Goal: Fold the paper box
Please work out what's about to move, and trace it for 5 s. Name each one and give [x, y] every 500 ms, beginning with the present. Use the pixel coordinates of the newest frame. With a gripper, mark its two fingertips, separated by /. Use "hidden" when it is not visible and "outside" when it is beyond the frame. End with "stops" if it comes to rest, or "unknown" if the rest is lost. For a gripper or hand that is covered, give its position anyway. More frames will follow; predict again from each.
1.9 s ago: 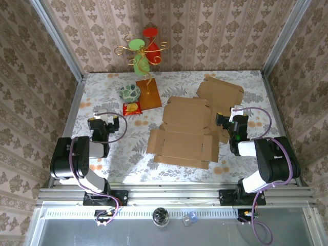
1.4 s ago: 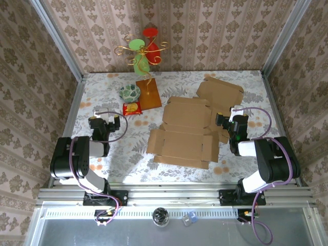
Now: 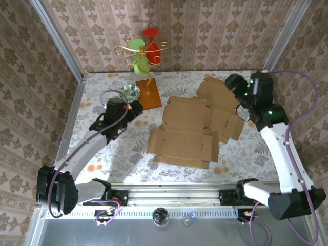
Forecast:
brown cardboard box blank: [184, 133] [184, 133] [184, 133] [186, 131] [187, 127] [188, 123] [189, 120] [188, 118] [186, 115] [186, 114] [185, 112]
robot's left gripper: [126, 117]/[138, 106] [152, 154]/[158, 145] [152, 155]/[155, 146] [154, 149]/[155, 147] [155, 142]/[155, 142] [159, 132]/[159, 132] [159, 131]/[159, 131] [159, 131]/[159, 131] stops
robot's right gripper: [231, 79]/[241, 90] [204, 122]/[212, 131] [200, 125]/[208, 134] [199, 126]/[206, 135] [198, 132]/[203, 143] [186, 139]/[190, 154] [184, 137]/[186, 149] [185, 136]/[186, 143] [188, 135]/[188, 140] [188, 131]/[189, 136] [188, 128]/[189, 130]

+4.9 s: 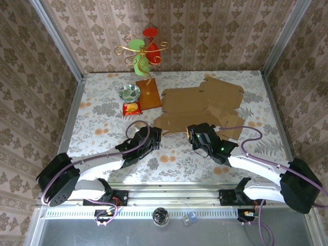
brown cardboard box blank: [186, 112] [185, 111] [197, 94] [194, 98] [189, 114] [184, 127] [183, 128] [183, 128] [181, 127] [174, 124] [168, 122]
robot's left gripper: [161, 130]/[161, 130] [162, 129]/[162, 128] [146, 119]/[149, 108] [123, 108]/[129, 100] [124, 111]/[132, 105] [139, 111]/[146, 105] [154, 107]/[160, 100] [150, 106]/[157, 99] [132, 123]/[134, 119] [119, 123]/[122, 120] [118, 134]/[121, 132]
robot's right gripper: [188, 128]/[188, 131] [190, 128]/[190, 129] [195, 89]/[196, 90] [195, 82]/[195, 82] [183, 97]/[183, 97] [178, 101]/[178, 102] [177, 101]/[177, 101] [178, 103]/[178, 103] [182, 100]/[182, 100] [164, 104]/[164, 105] [154, 104]/[154, 104]

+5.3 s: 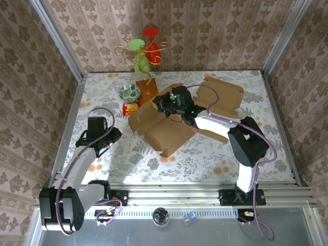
robot's left gripper: [116, 135]/[119, 133] [116, 135]/[121, 132] [124, 134]/[130, 133] [129, 134]/[136, 134] [133, 133]/[138, 134] [134, 132]/[138, 133] [137, 131]/[139, 132] [135, 131]/[138, 132] [135, 130]/[138, 131] [135, 129]/[137, 130] [132, 126]/[136, 127]
robot's right gripper: [151, 101]/[152, 102] [151, 107]/[151, 108] stops

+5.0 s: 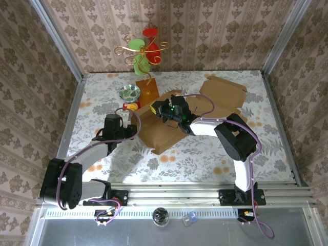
brown cardboard box blank: [161, 121] [162, 120] [163, 118] [164, 119] [164, 119] [164, 119] [162, 121] [161, 123] [161, 125] [172, 133] [192, 148]
robot's left gripper: [132, 126]/[136, 127] [133, 126]/[137, 127] [134, 123]/[136, 124] [135, 121]/[137, 121] [137, 121]/[140, 122] [137, 122]/[141, 123] [138, 123]/[141, 125] [136, 129]/[141, 130] [136, 126]/[141, 128] [151, 131]/[155, 136] [146, 115]/[148, 117]
robot's right gripper: [150, 106]/[150, 106] [149, 104]/[149, 105] [150, 102]/[150, 102] [150, 100]/[150, 100] [153, 101]/[153, 101] [153, 102]/[153, 103] [155, 106]/[156, 107] [152, 111]/[152, 112] [157, 113]/[157, 114] [178, 123]/[178, 124] [186, 123]/[186, 123]

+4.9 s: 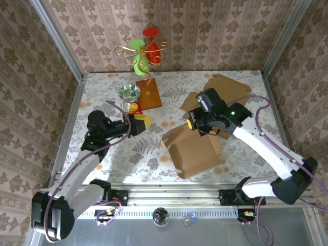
brown cardboard box blank: [193, 148] [186, 147] [183, 140] [179, 128] [177, 122] stops
robot's left gripper: [149, 118]/[151, 121] [143, 126]/[146, 126] [131, 127]/[136, 127] [140, 132]/[145, 132] [140, 130]/[146, 131] [144, 129]/[149, 131] [148, 126]/[152, 129] [149, 125]/[152, 128] [148, 124]/[153, 128] [149, 122]/[153, 125] [148, 123]/[154, 127]
robot's right gripper: [189, 123]/[189, 124] [169, 118]/[169, 118] [168, 112]/[168, 113] [167, 106]/[168, 107] [165, 106]/[165, 106] [165, 106]/[165, 106] [164, 105]/[164, 105] [163, 104]/[163, 105] stops

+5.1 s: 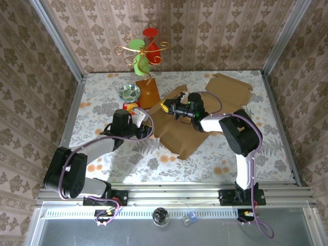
robot's left gripper: [148, 123]/[154, 128] [140, 122]/[148, 126] [134, 110]/[140, 108] [146, 111]/[151, 106] [148, 116]/[152, 109] [151, 116]/[155, 111] [137, 109]/[142, 103] [133, 131]/[138, 129] [140, 128]/[147, 130] [143, 127]/[150, 130] [147, 127]/[152, 129]

